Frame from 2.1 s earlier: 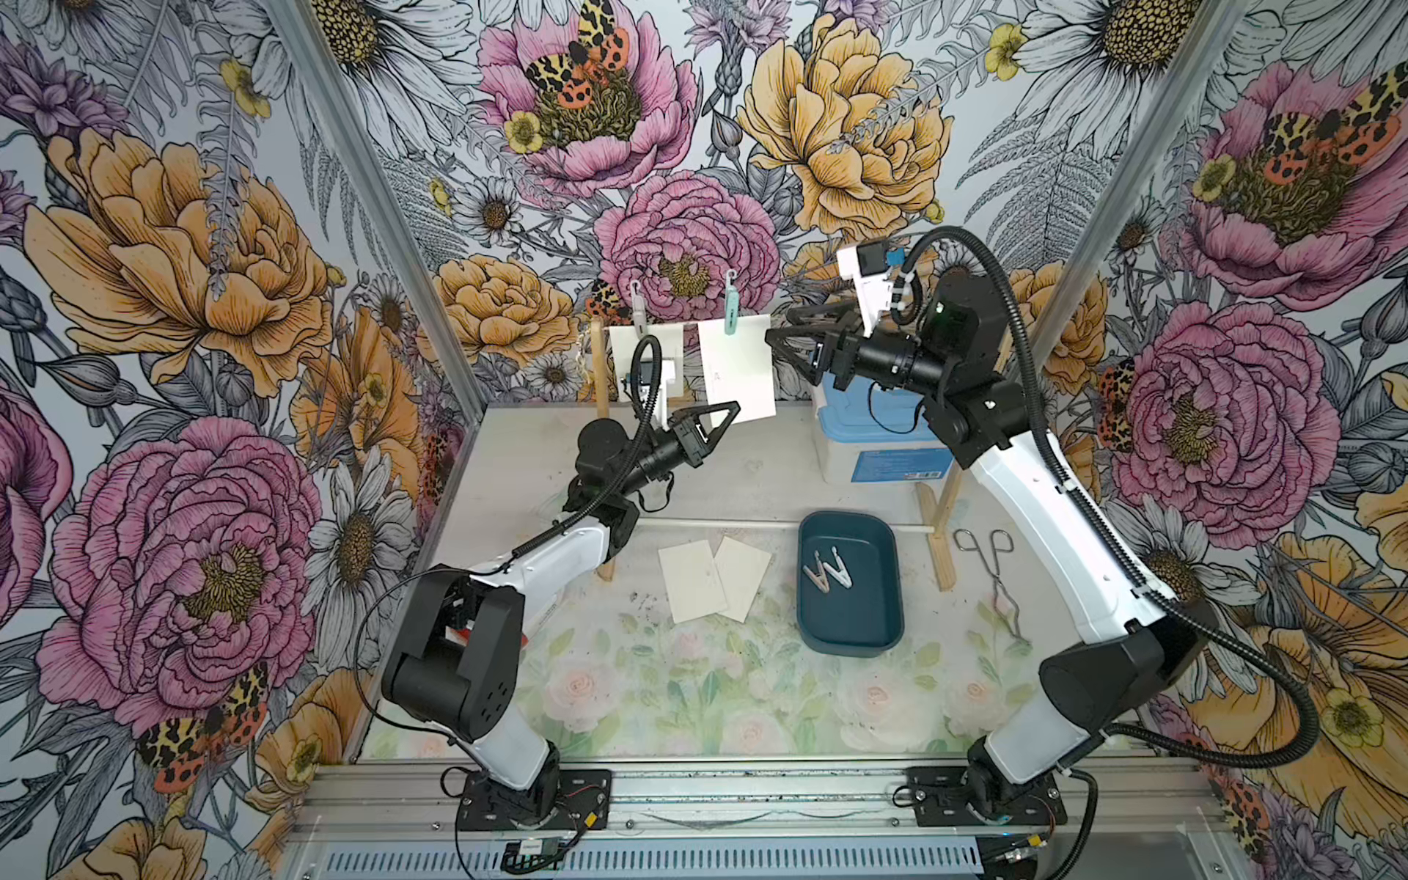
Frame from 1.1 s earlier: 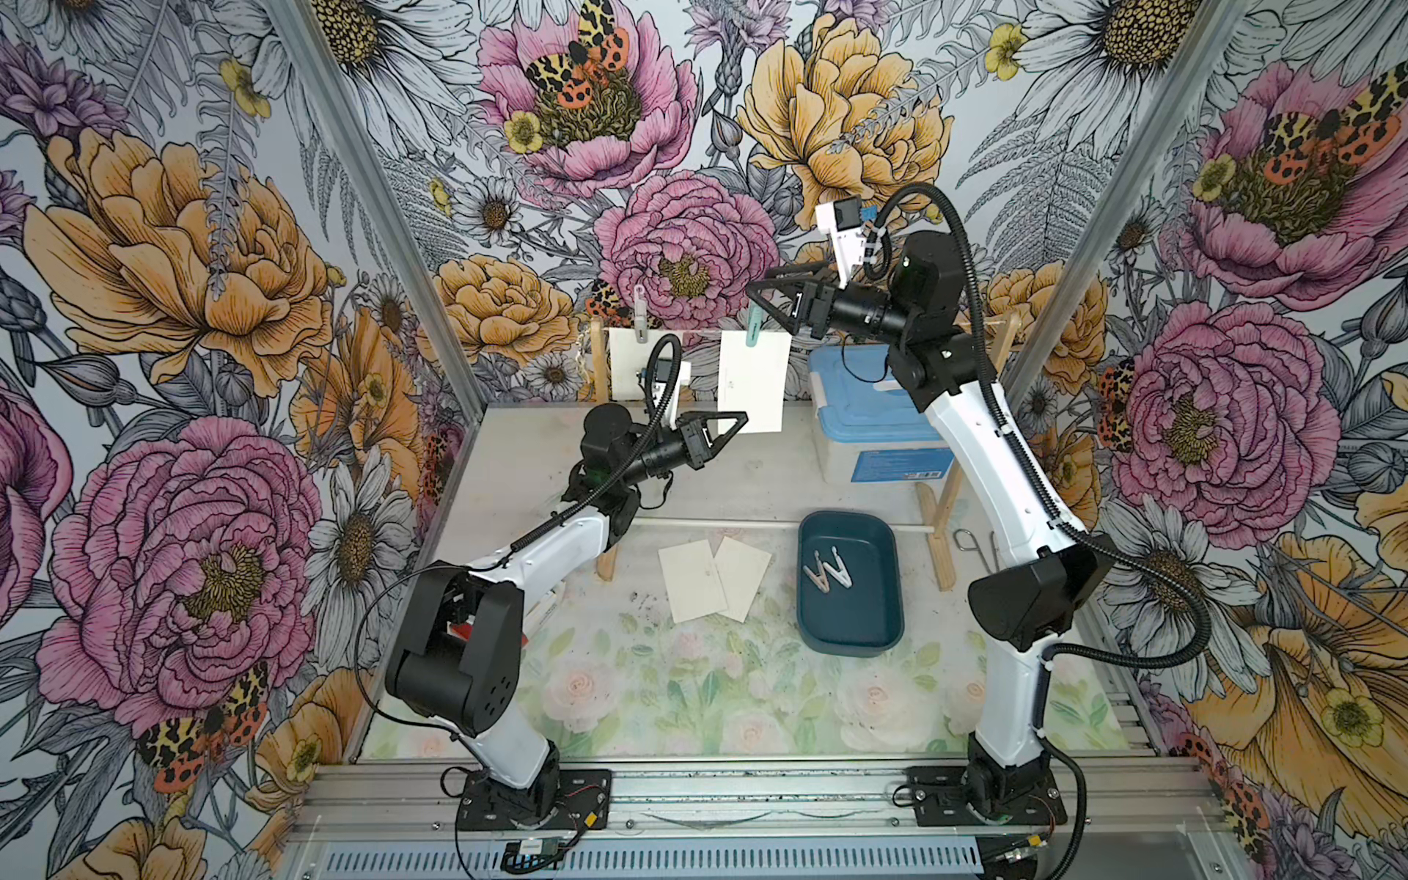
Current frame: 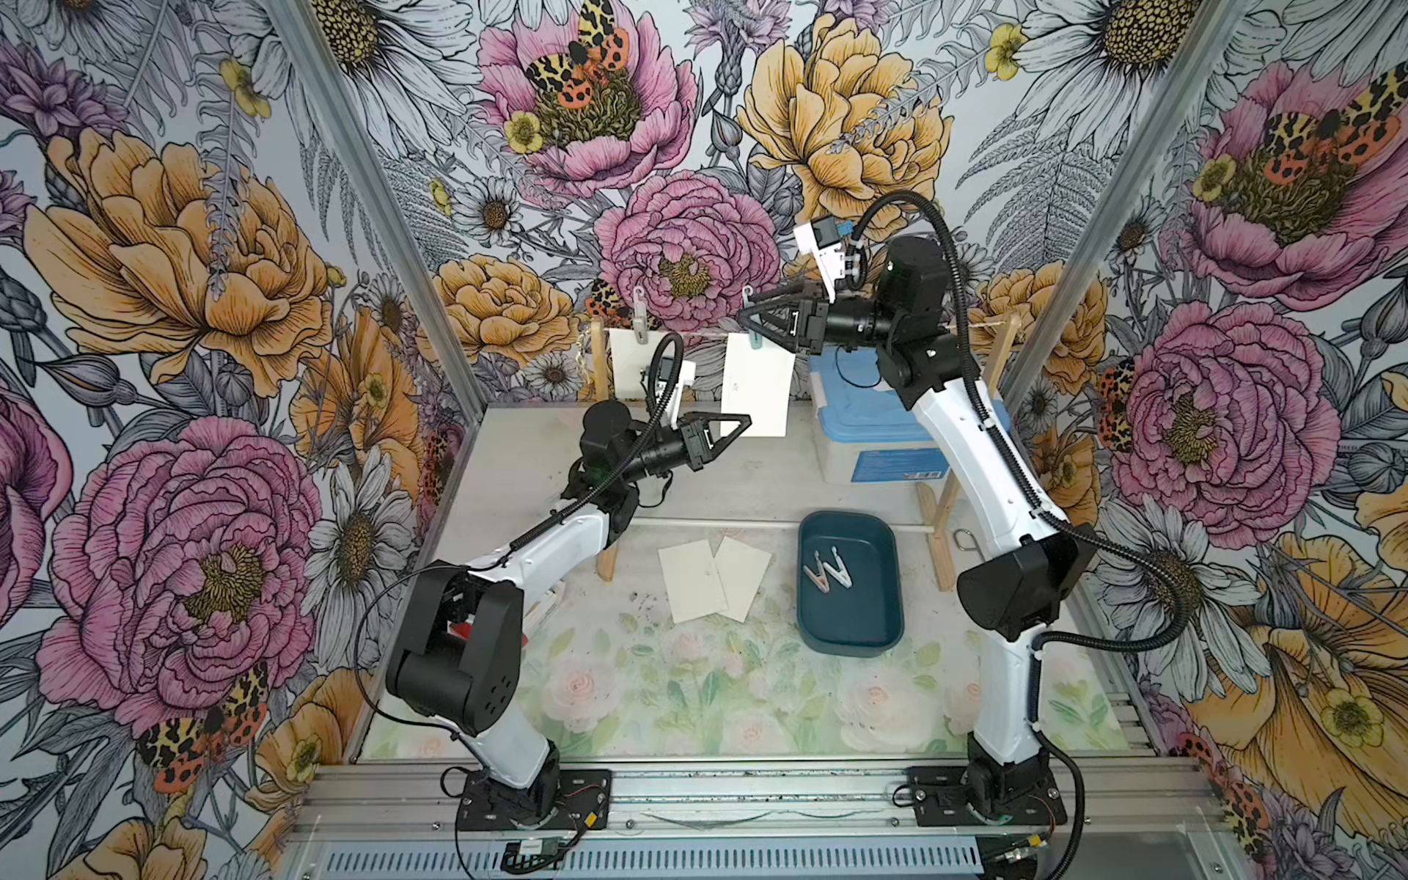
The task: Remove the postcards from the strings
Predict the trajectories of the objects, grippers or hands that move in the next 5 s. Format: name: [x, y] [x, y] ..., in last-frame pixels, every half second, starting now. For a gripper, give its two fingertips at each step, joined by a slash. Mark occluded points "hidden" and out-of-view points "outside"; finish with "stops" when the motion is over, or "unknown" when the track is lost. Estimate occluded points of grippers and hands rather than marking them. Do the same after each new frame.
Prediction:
cream postcard: [757, 385] [757, 387] [755, 396] [753, 409] [752, 442] [751, 490] [743, 544] [733, 584] stops
teal clothespin: [755, 321] [755, 323] [757, 320] [760, 314] [778, 344] [807, 396] [822, 449] [822, 492] [821, 512] [825, 526] [826, 557]
robot's left gripper: [749, 420]/[750, 420] [750, 423]/[750, 423] [750, 424]/[750, 424] [748, 435]/[749, 435] [740, 467]/[740, 467] [744, 516]/[744, 516] [736, 582]/[737, 582] [728, 615]/[731, 613] [714, 621]/[724, 613] [684, 614]/[706, 605] [649, 585]/[680, 580]
robot's right gripper: [739, 315]/[743, 305] [740, 315]/[743, 309] [738, 313]/[740, 310] [744, 299]/[748, 296] [767, 288]/[771, 285] [802, 362]/[806, 358] [814, 428]/[819, 424] [813, 472]/[817, 469] [811, 492]/[816, 490] [816, 509]/[822, 507] [828, 545]/[836, 545]

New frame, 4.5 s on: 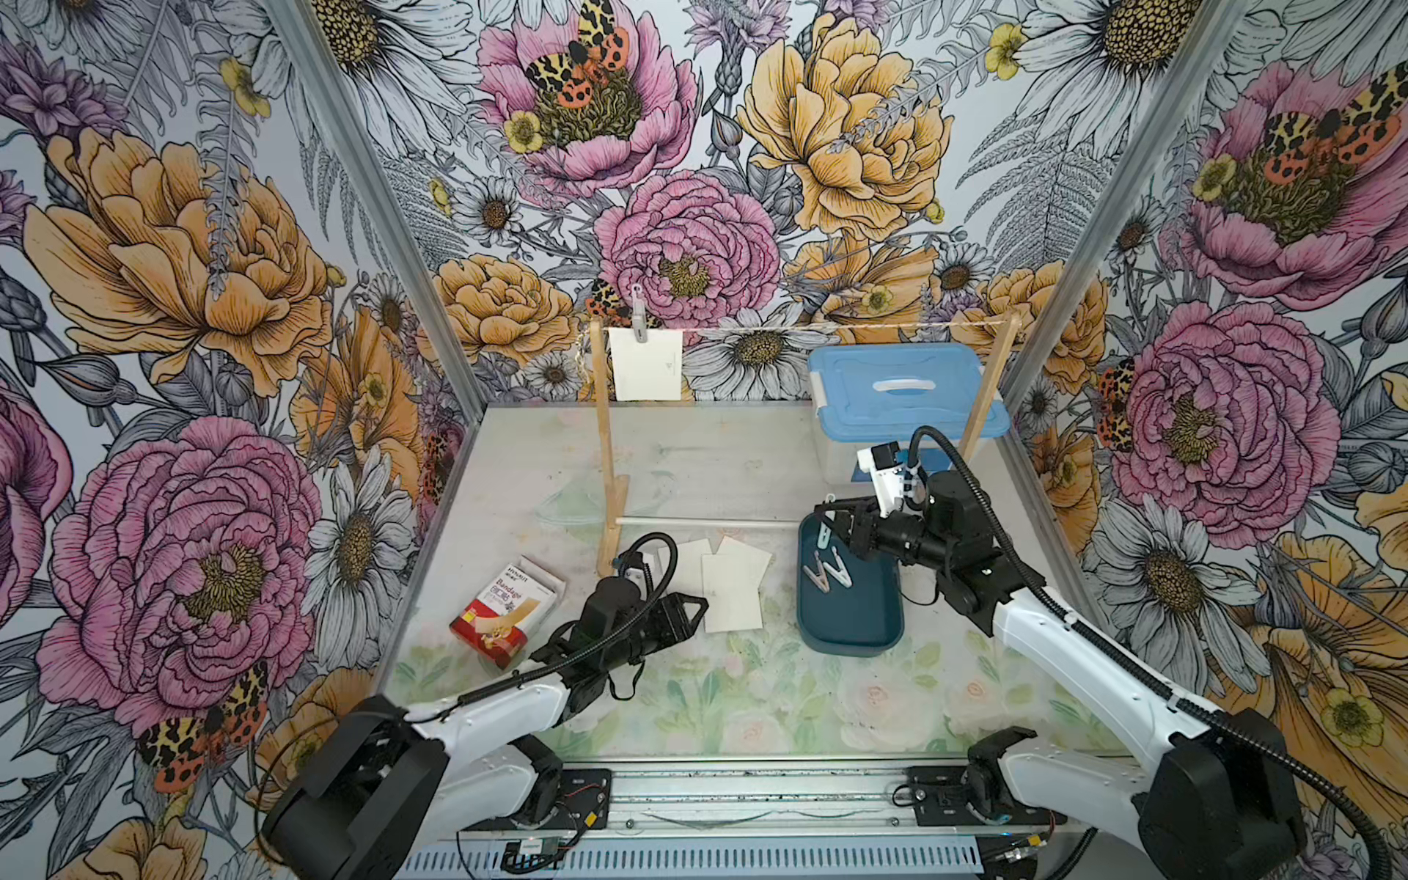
cream postcard: [645, 365] [645, 365] [645, 365] [645, 365] [645, 365] [645, 365] [648, 366] [665, 370] stops
teal clothespin: [825, 526] [826, 557] [826, 583] stops
grey clothespin: [640, 315] [640, 315] [640, 315] [640, 315] [640, 315] [640, 315] [643, 316] [659, 320] stops
robot's left gripper: [684, 614]/[706, 605] [649, 585]/[680, 580] [639, 556]/[672, 552] [640, 505]/[675, 500] [615, 453]/[656, 447] [566, 421]/[615, 417] [585, 396]/[628, 403] [620, 402]/[656, 414] [617, 415]/[659, 427] [663, 476]/[705, 487] [693, 434]/[731, 443]
robot's right gripper: [816, 509]/[822, 507] [828, 545]/[836, 545] [818, 565]/[844, 565] [818, 546]/[848, 544] [807, 531]/[847, 526] [801, 536]/[838, 528] stops

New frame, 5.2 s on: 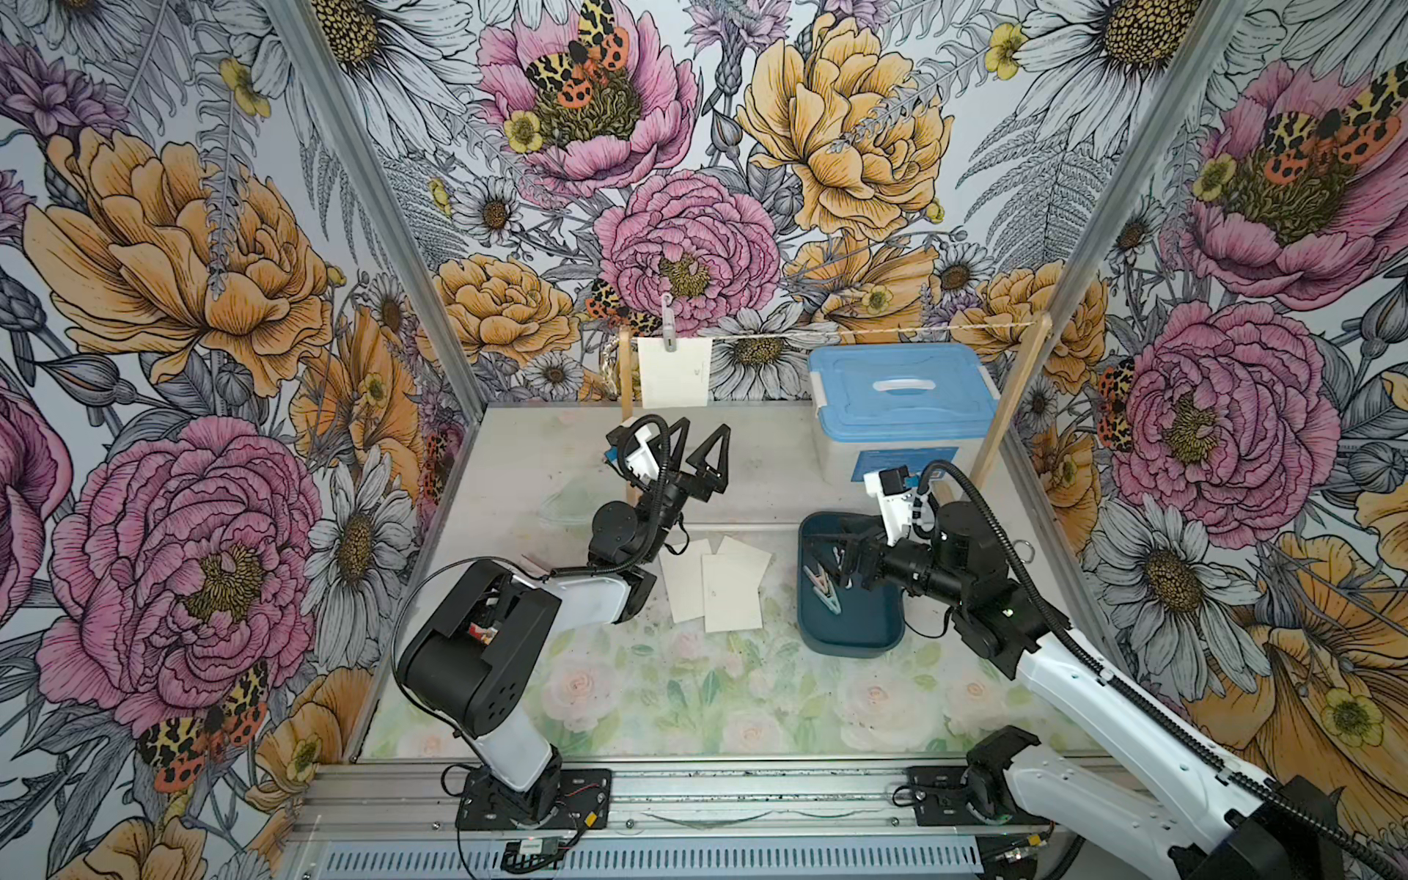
robot's left gripper: [689, 420]/[727, 428] [681, 401]/[719, 406] [697, 411]/[724, 417] [689, 424]/[700, 427] [683, 426]/[685, 427] [676, 425]/[676, 425] [679, 429]/[680, 429] stops
robot's right gripper: [803, 540]/[835, 525] [803, 540]/[835, 525] [800, 539]/[831, 523] [797, 542]/[828, 526] [790, 537]/[820, 520] [777, 479]/[805, 454] [735, 360]/[758, 327] [687, 304]/[706, 279] [681, 323]/[690, 301] [676, 331]/[682, 316] [673, 323]/[678, 316]

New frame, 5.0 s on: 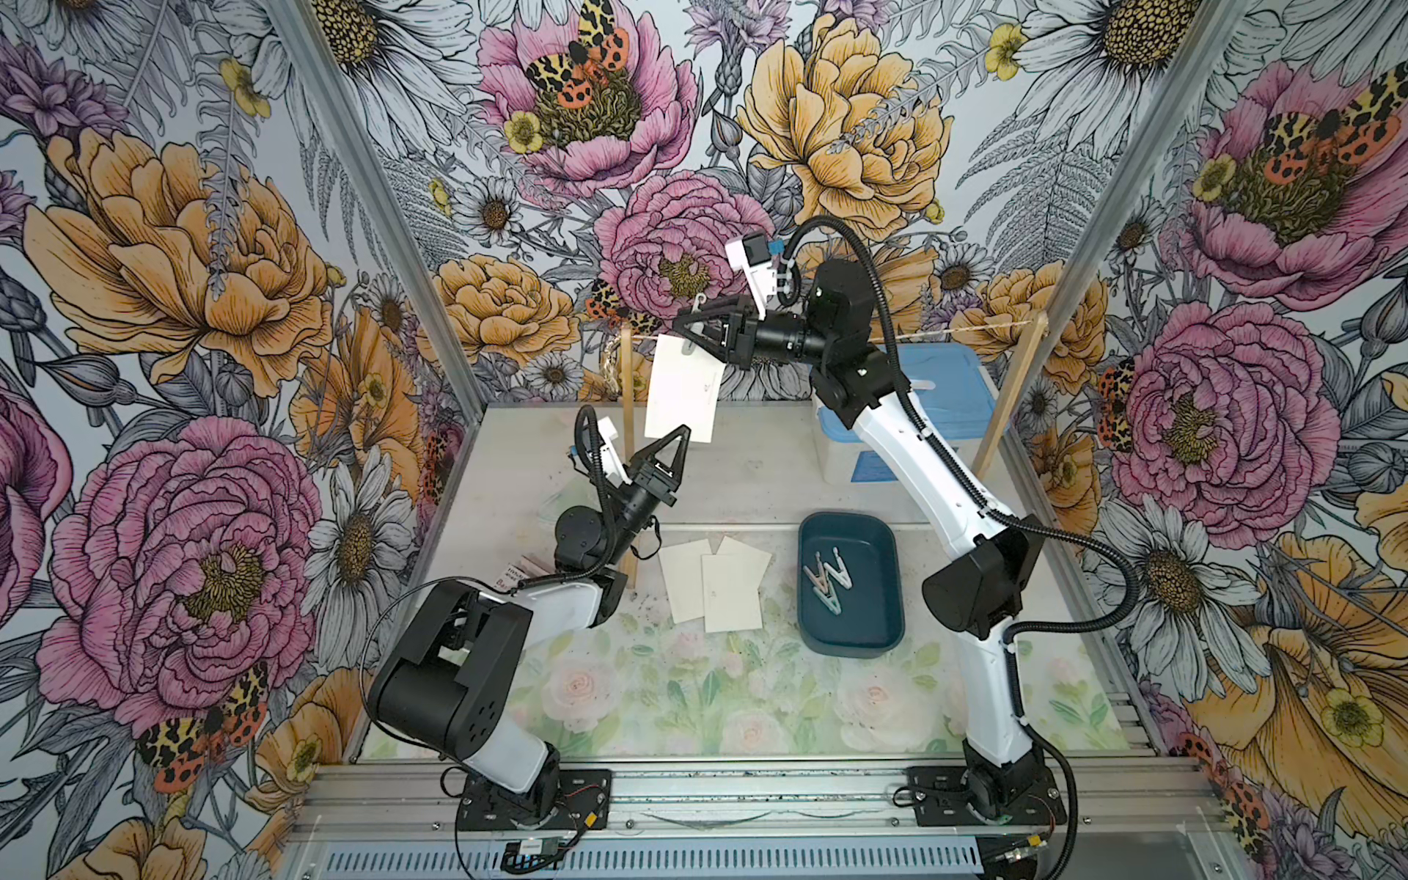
cream postcard: [684, 389] [688, 401] [693, 429] [722, 471] [744, 535] [743, 576] [734, 581] stops
grey clothespin: [693, 321] [703, 313] [741, 319] [812, 416] [834, 482] [835, 513] [834, 527] [834, 531] [838, 546] [834, 568] [840, 581]
robot's left gripper: [689, 429]/[689, 429] [692, 443]/[692, 443] [695, 471]/[695, 471] [720, 513]/[720, 513] [738, 572]/[738, 572] [737, 610]/[738, 609] [720, 602]/[736, 594] [668, 600]/[696, 588] [621, 595]/[655, 581] [629, 599]/[664, 586] [624, 577]/[673, 563]
robot's right gripper: [673, 323]/[678, 316] [675, 313]/[680, 307] [713, 323]/[719, 316] [779, 425]/[787, 416] [807, 482]/[815, 477] [811, 510]/[819, 506] [813, 515]/[822, 511] [813, 519]/[822, 516] [821, 538]/[831, 537] [823, 553]/[845, 555] [840, 537]/[886, 542]

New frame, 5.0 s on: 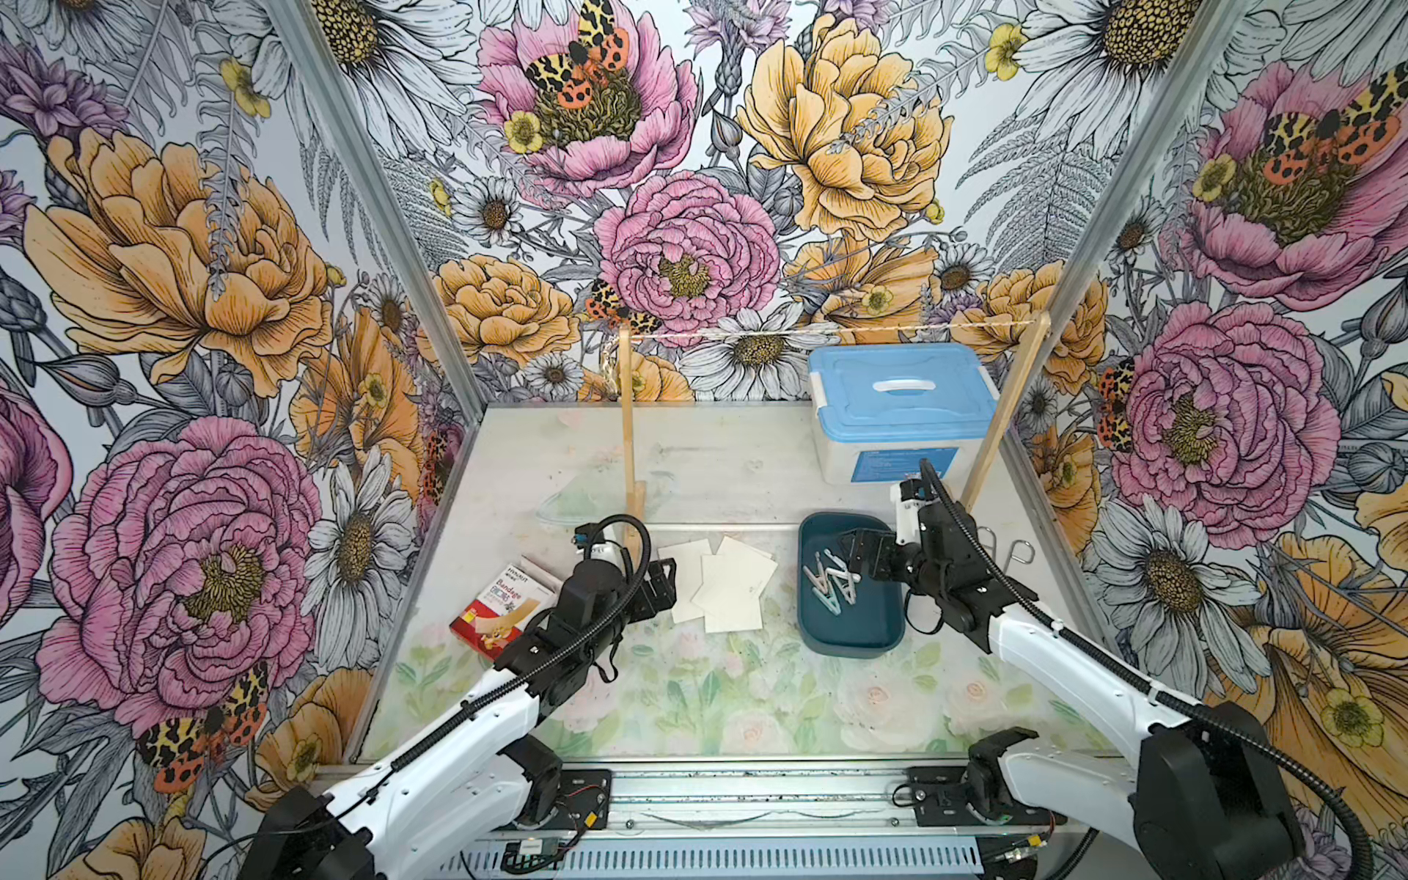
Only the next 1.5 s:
robot's left gripper: [625, 577]/[673, 563] [568, 547]/[624, 532] [517, 531]/[574, 517] [521, 526]/[577, 515]
robot's right gripper: [840, 537]/[886, 542] [915, 519]/[975, 531] [943, 529]/[1003, 543] [927, 515]/[985, 525]

